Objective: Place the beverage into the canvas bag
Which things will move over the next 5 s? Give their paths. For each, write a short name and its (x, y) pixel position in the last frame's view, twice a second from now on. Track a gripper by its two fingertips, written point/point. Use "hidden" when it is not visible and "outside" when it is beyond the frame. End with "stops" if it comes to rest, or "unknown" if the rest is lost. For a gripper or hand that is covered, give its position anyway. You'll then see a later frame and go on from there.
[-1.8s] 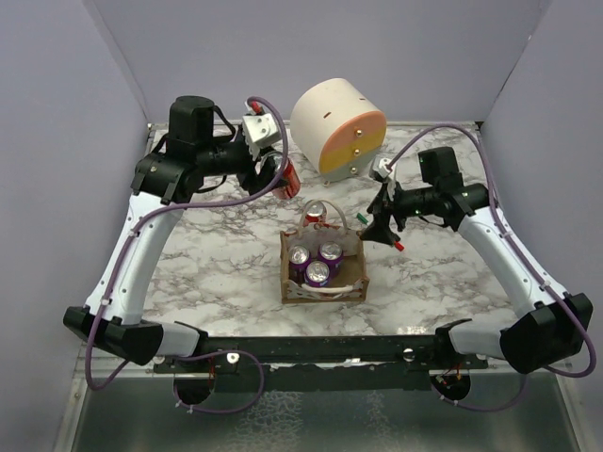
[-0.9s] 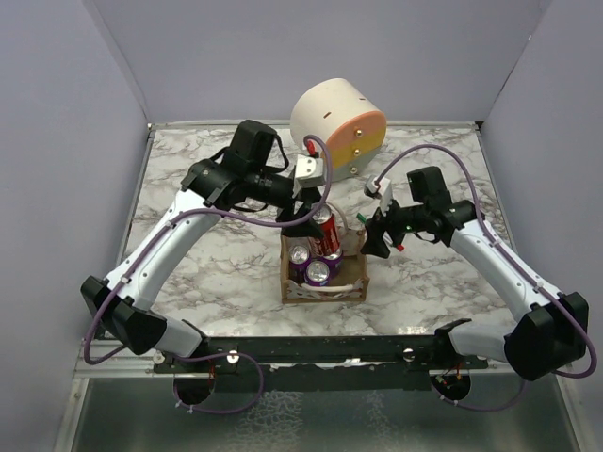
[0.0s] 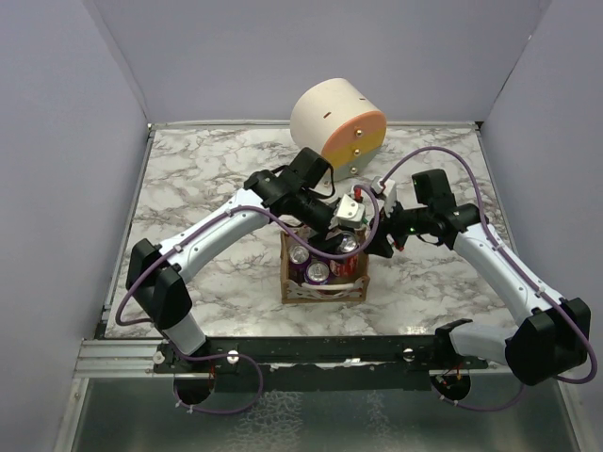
red cola can: (346, 256) (351, 261) (352, 266) (351, 272) (349, 275) stops
robot's left gripper: (354, 238)/(347, 261) (361, 244)/(351, 266) (361, 250)/(350, 272) (360, 260)/(347, 280) (356, 265)/(343, 284) (355, 267)/(341, 286) (356, 269)/(342, 288) (357, 269)/(343, 289) (358, 263)/(339, 290) (364, 232)/(346, 264) (315, 153)/(321, 191)
robot's right gripper: (365, 249)/(374, 233) (367, 248)/(376, 232) (370, 248)/(379, 229) (374, 249)/(383, 230) (374, 250)/(383, 232) (374, 252)/(383, 233) (374, 253)/(383, 234) (374, 254)/(383, 234) (374, 253)/(384, 234) (374, 252)/(384, 232) (372, 248)/(384, 225)

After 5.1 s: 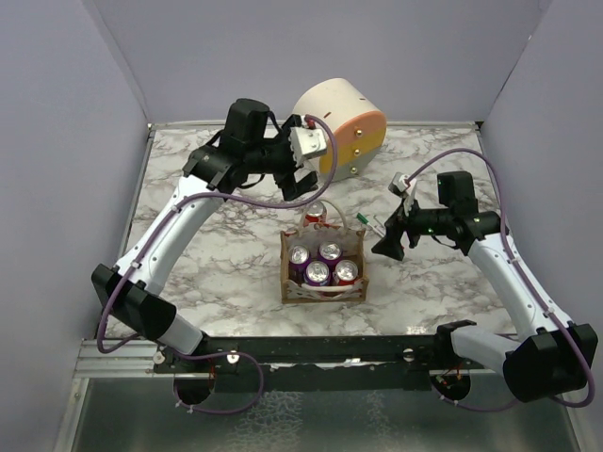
red cola can: (315, 218) (315, 218) (315, 218) (315, 218) (315, 218) (314, 217) (300, 202) hidden (285, 155) (288, 190) (293, 220)
robot's left gripper: (307, 151)/(318, 187) (287, 152)/(310, 176) (300, 169)/(323, 190) (314, 186)/(333, 209) (308, 195)/(326, 219) (309, 202)/(321, 219) (301, 191)/(313, 209) (282, 151)/(298, 170) (274, 125)/(293, 147) (286, 171)/(294, 201) (293, 199)/(295, 227)
robot's right gripper: (372, 248)/(384, 224) (372, 247)/(385, 222) (373, 249)/(386, 224) (373, 251)/(387, 225) (373, 251)/(387, 226) (373, 251)/(387, 226) (373, 251)/(386, 226) (369, 249)/(381, 227) (360, 250)/(370, 228) stops

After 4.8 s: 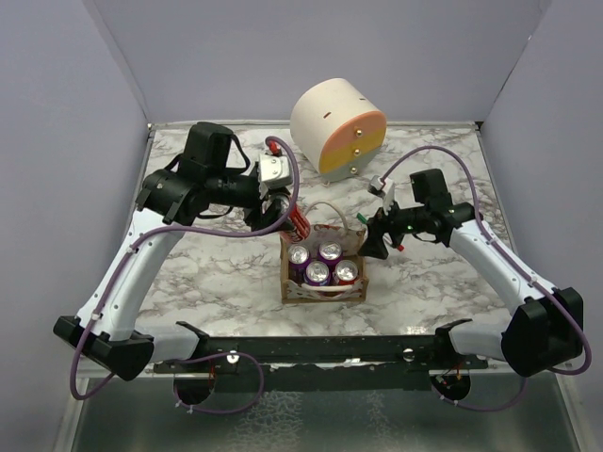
red cola can: (291, 218) (298, 226) (315, 235) (339, 244) (349, 241) (352, 239) (352, 238) (354, 242) (357, 246) (360, 250) (361, 250)
robot's left gripper: (291, 197)/(295, 225) (299, 204)/(299, 233) (319, 218)/(317, 246) (347, 227)/(341, 253) (353, 226)/(350, 251) (357, 220)/(356, 245) (358, 218)/(356, 244) (357, 223)/(354, 248) (362, 225)/(358, 251) (362, 231)/(355, 255) (361, 231)/(354, 256)
robot's right gripper: (358, 252)/(370, 232) (362, 251)/(373, 231) (364, 250)/(374, 233) (366, 251)/(375, 236) (367, 251)/(373, 239) (368, 250)/(372, 243) stops

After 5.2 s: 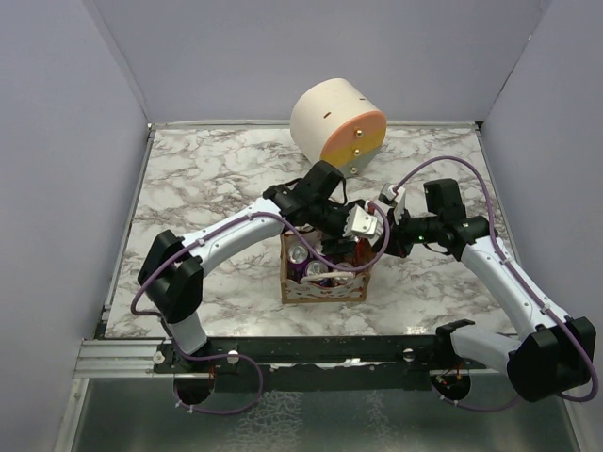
red cola can: (361, 250) (360, 252) (358, 254) (357, 254) stops
robot's left gripper: (361, 232)/(355, 256) (360, 237)/(354, 261) (360, 238)/(354, 261) (360, 236)/(353, 263) (360, 236)/(352, 264) (356, 239)/(352, 254) (356, 241)/(354, 247) (359, 248)/(359, 251) (359, 247)/(358, 252) (346, 226)/(345, 233) (257, 157)/(276, 185)
robot's right gripper: (373, 248)/(373, 246) (373, 248)/(373, 246) (373, 247)/(374, 246) (373, 247)/(374, 246) (373, 247)/(374, 246) (374, 247)/(374, 246) (374, 247)/(375, 245) (375, 246)/(375, 244) (375, 245)/(376, 244) (388, 223)/(390, 221) (405, 209)/(429, 193)

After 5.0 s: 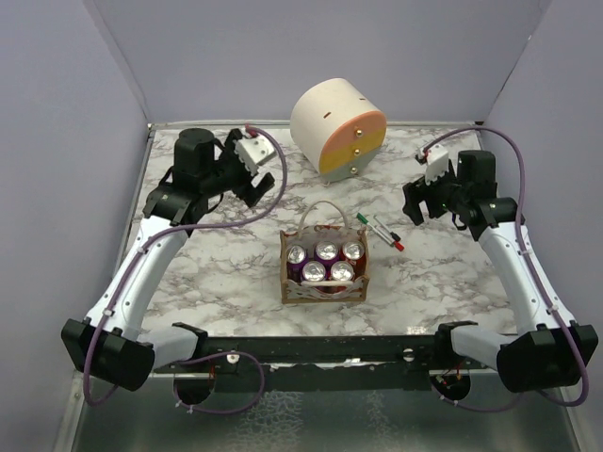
robot's left gripper: (255, 156)/(275, 185) (191, 146)/(228, 161) (187, 154)/(225, 167) (178, 152)/(219, 164) (172, 156)/(215, 168) (173, 163)/(215, 174) (175, 167)/(216, 178) stops
robot's right gripper: (405, 209)/(429, 193) (408, 191)/(440, 175) (416, 169)/(454, 153) (427, 180)/(468, 164) (432, 188)/(474, 171) (438, 191)/(482, 175) (442, 191)/(486, 177) (441, 191)/(485, 177) (439, 193)/(482, 179) stops

